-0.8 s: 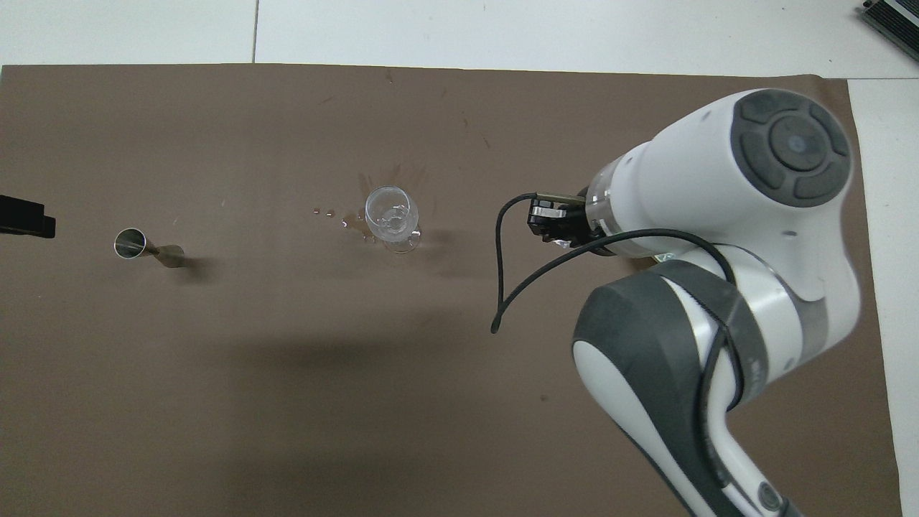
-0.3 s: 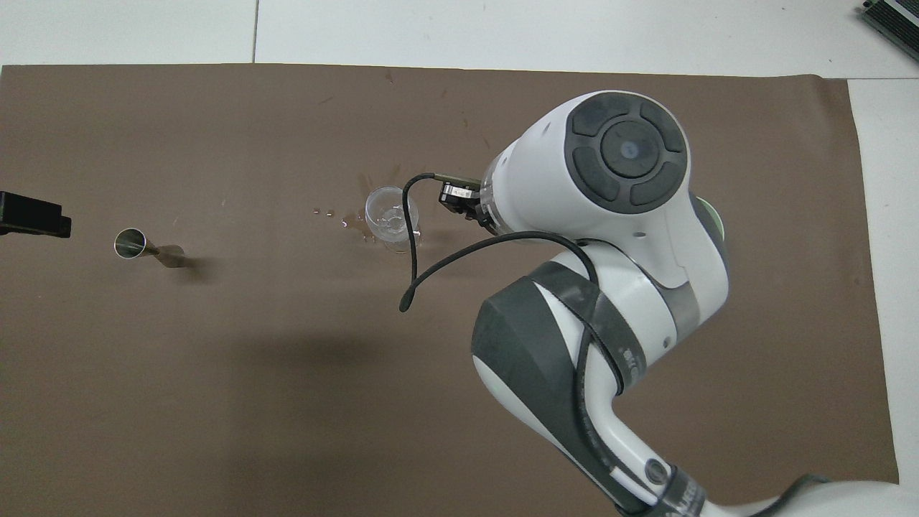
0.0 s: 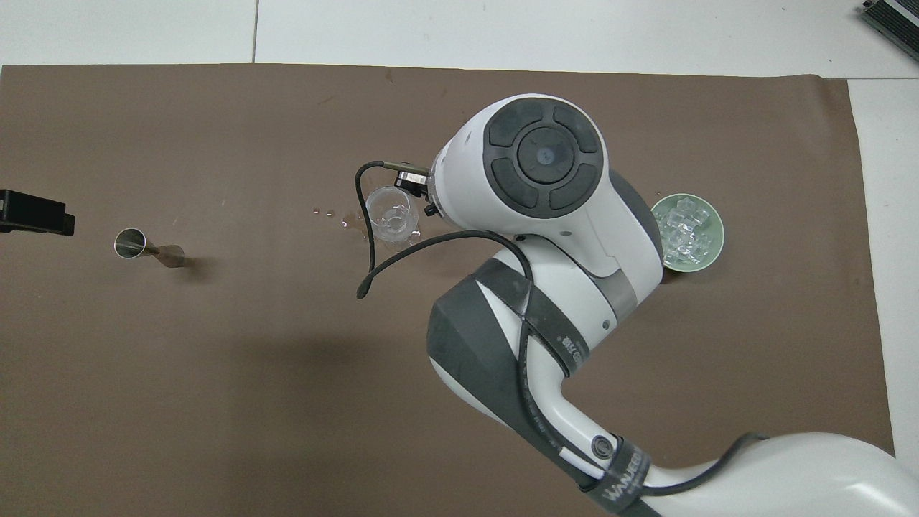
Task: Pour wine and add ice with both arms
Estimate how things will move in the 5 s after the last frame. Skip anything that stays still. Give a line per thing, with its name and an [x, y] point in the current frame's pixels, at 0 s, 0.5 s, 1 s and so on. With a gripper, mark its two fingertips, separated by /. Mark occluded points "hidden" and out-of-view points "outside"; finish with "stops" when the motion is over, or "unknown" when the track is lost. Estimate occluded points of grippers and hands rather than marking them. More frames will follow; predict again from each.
robot's right gripper: [456, 201]/[434, 194] [419, 193]/[396, 188] [403, 201]/[381, 196] [402, 197]/[380, 193] [398, 196]/[376, 192] [397, 195]/[374, 191] [403, 196]/[367, 189] [430, 181]/[367, 168] [529, 132]/[463, 112] [656, 136]/[586, 112] [806, 165]/[723, 147]

